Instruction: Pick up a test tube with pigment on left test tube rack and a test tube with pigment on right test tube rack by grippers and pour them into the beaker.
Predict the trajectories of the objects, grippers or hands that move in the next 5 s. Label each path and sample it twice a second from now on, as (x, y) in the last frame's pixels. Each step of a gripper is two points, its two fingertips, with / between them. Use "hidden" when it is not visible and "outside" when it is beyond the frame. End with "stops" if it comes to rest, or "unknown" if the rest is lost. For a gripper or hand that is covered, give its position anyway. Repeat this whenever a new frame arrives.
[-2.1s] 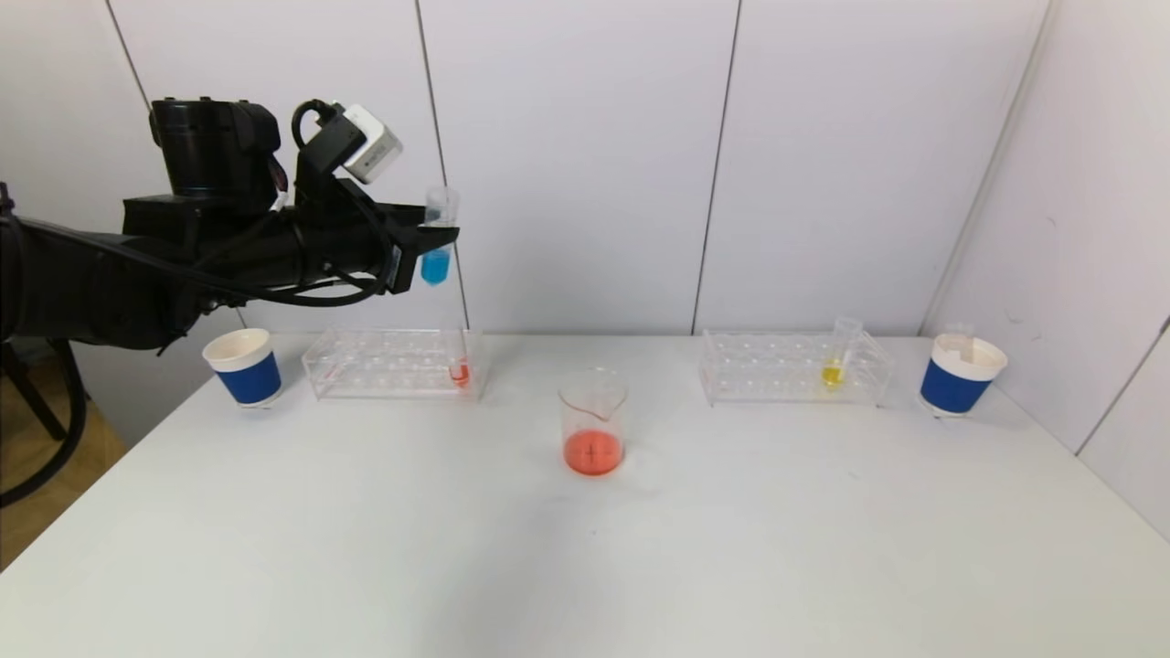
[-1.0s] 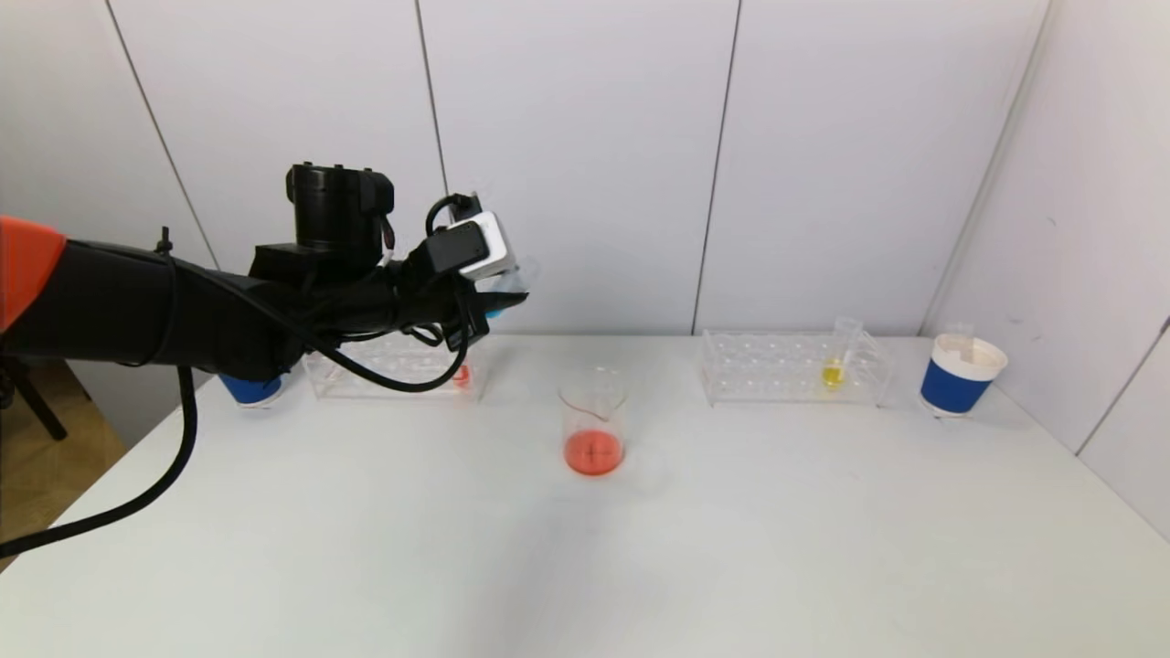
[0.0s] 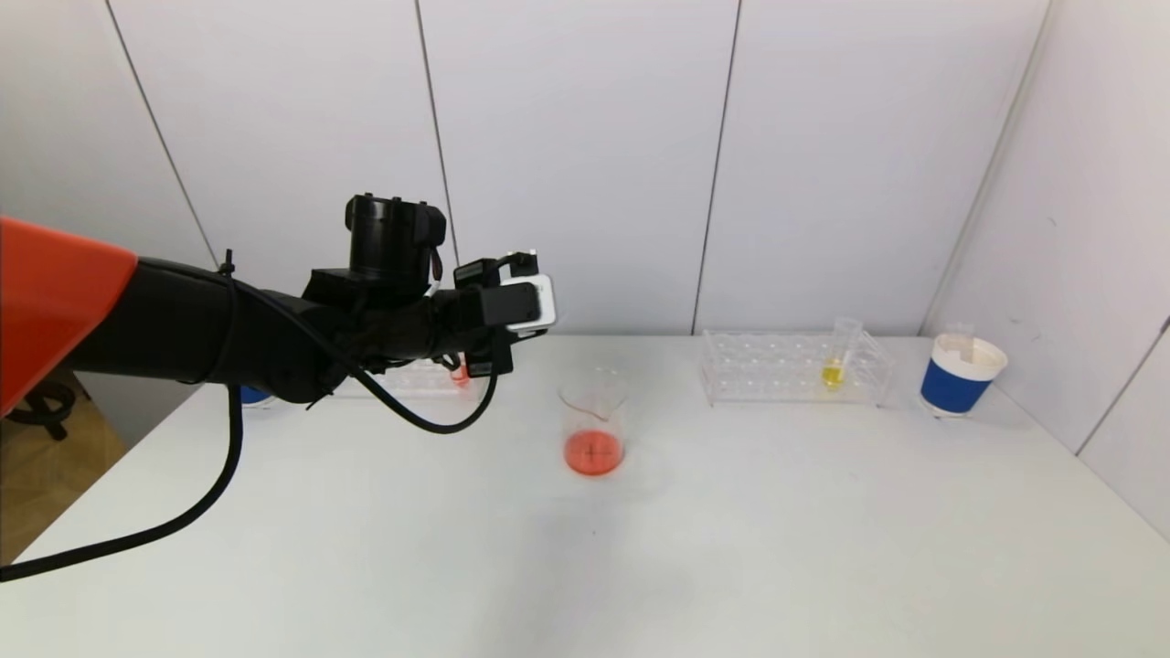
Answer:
test tube with blue pigment: (532, 320) (545, 330) (555, 339) (564, 344) (569, 348) (565, 348) (556, 342) stops
left gripper: (547, 331)/(530, 311) (555, 342)/(545, 320) (562, 351)/(558, 327) (567, 357)/(568, 332) (570, 361)/(574, 335) (565, 360)/(571, 335) (559, 354)/(567, 329) (556, 350)/(569, 326) (559, 355)/(572, 333) stops

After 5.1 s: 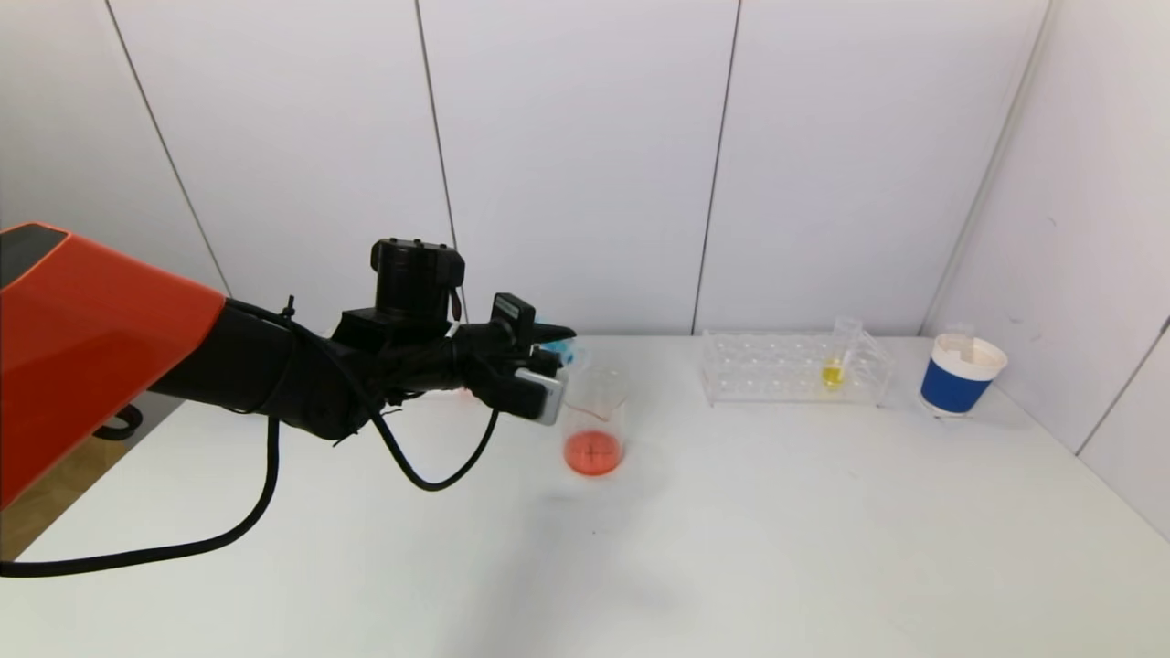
test tube with blue pigment: (552, 344) (552, 339) (554, 345) (555, 342) (556, 341) (557, 339) (558, 338) (559, 340) (558, 335) (563, 318) (569, 299)
left gripper: (559, 355)/(576, 333) (558, 350)/(570, 324) (558, 356)/(572, 331) (559, 353)/(574, 326) (560, 352)/(575, 325) (561, 352)/(577, 324) (561, 351)/(578, 324) (563, 352)/(581, 325) (562, 347)/(579, 321) (568, 329)/(582, 302) (577, 306)/(588, 277)

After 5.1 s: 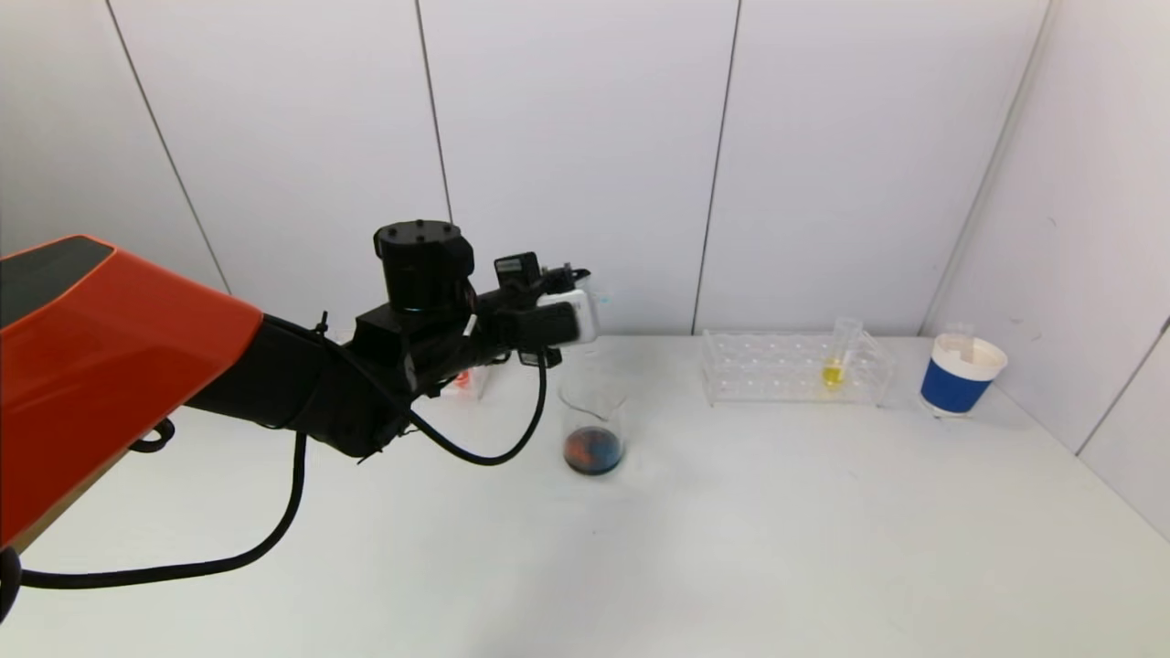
test tube with blue pigment: (570, 296) (566, 275) (545, 260) (516, 247) (481, 232) (437, 212) (343, 170) (258, 151) (205, 158) (190, 184) (185, 208)
left gripper: (578, 303)/(589, 274) (587, 280)/(563, 260) (569, 261)/(537, 249) (537, 243)/(504, 238) (500, 222)/(468, 222) (458, 193)/(424, 196) (363, 146)/(327, 151) (273, 128)/(238, 134) (216, 133)/(186, 140) (199, 161)/(171, 168) (196, 187)/(169, 194)

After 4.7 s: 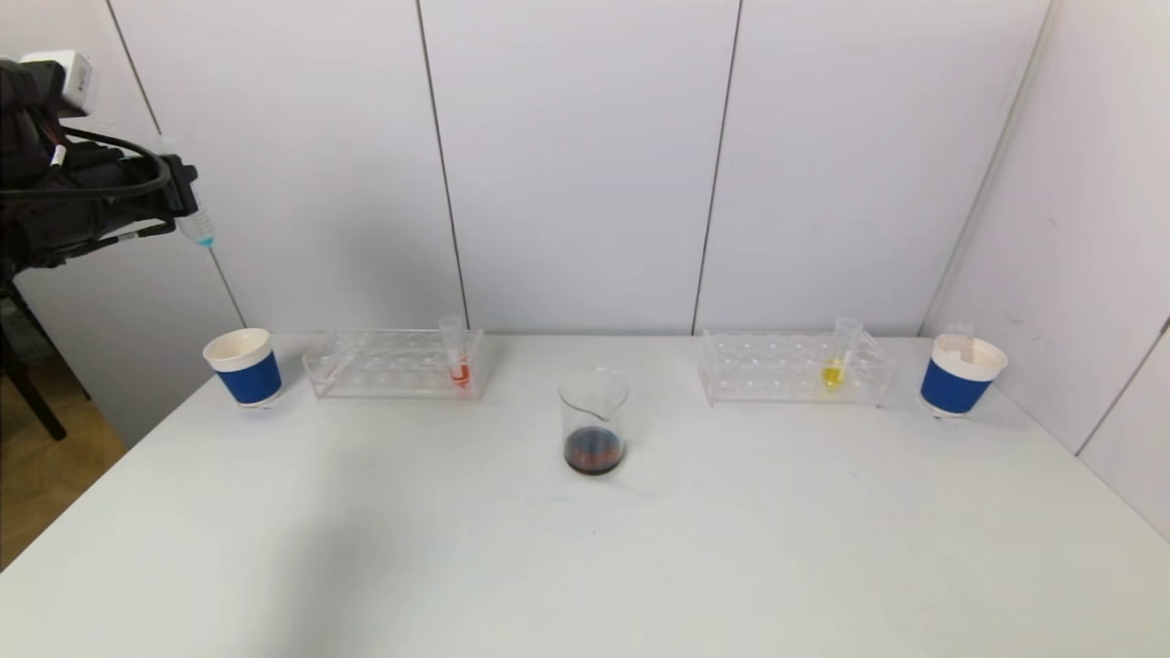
test tube with blue pigment: (186, 194) (185, 215) (183, 237) (186, 253) (190, 269) (200, 286) (207, 298) (214, 309) (222, 325) (228, 336) (230, 341)
left gripper: (196, 172)/(168, 179) (197, 195)/(169, 201) (197, 218)/(170, 224) (201, 236)/(173, 242) (205, 254)/(177, 260) (216, 269)/(188, 275) (225, 280)/(196, 287) (229, 289)/(202, 296) (235, 303)/(208, 310) (241, 315)/(213, 323) (243, 321)/(216, 328)

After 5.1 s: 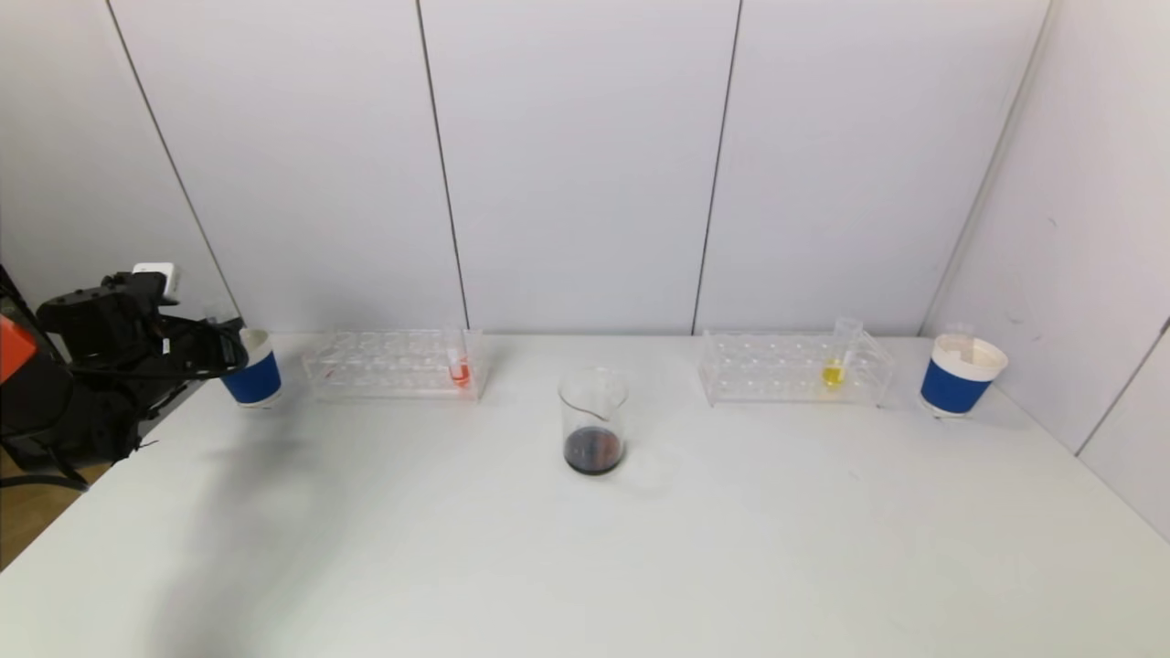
left gripper: (243, 322)/(216, 329) (243, 322)/(216, 329) (243, 322)/(216, 329) (242, 321)/(215, 328) (241, 320)/(214, 327) (242, 319)/(214, 327) (243, 317)/(213, 325) (245, 315)/(212, 324) (265, 314)/(194, 324) (267, 314)/(194, 324) (266, 305)/(193, 314)

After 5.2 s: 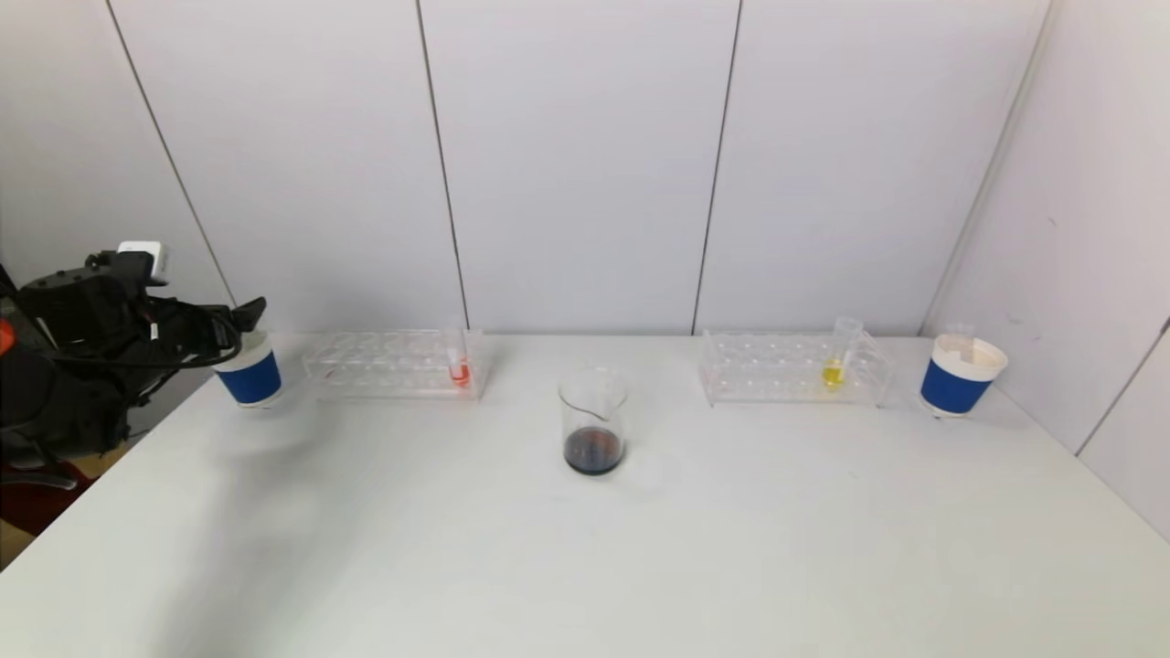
left gripper: (265, 300)/(192, 309) (280, 270)/(205, 278) (318, 241)/(238, 247) (279, 245)/(171, 246) (236, 260)/(101, 252) outside outside outside outside outside outside

